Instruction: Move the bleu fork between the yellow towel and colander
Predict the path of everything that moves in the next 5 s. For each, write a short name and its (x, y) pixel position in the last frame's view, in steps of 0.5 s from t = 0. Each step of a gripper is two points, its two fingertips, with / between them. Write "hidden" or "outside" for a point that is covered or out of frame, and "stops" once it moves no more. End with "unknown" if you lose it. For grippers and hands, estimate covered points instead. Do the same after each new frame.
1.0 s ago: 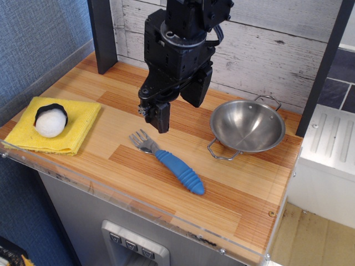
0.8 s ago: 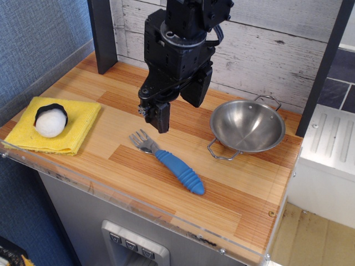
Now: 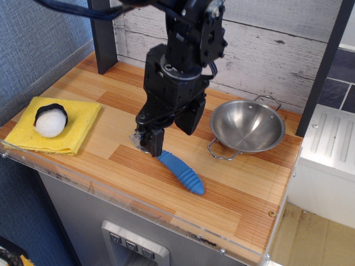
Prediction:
blue-handled fork: (169, 162) (169, 162) (169, 162) (163, 164) (154, 157) (142, 132) (119, 99) (120, 97) (128, 96) (137, 98) (142, 107)
black robot gripper: (156, 155)/(189, 134) (158, 171)/(187, 152) (160, 180)/(185, 163) (163, 175)/(179, 165) (154, 169)/(170, 160) (136, 141)/(156, 134) (108, 108)/(131, 106) (108, 104)/(132, 106) (116, 102)/(138, 105) (126, 102)/(146, 106) (131, 110)/(154, 114)

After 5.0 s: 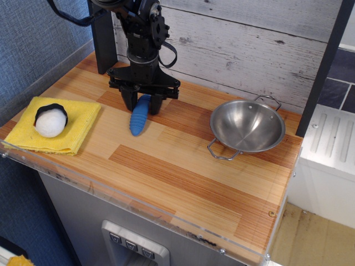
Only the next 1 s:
black robot gripper: (131, 110)/(154, 114) (122, 105)/(157, 107) (119, 93)/(159, 93)

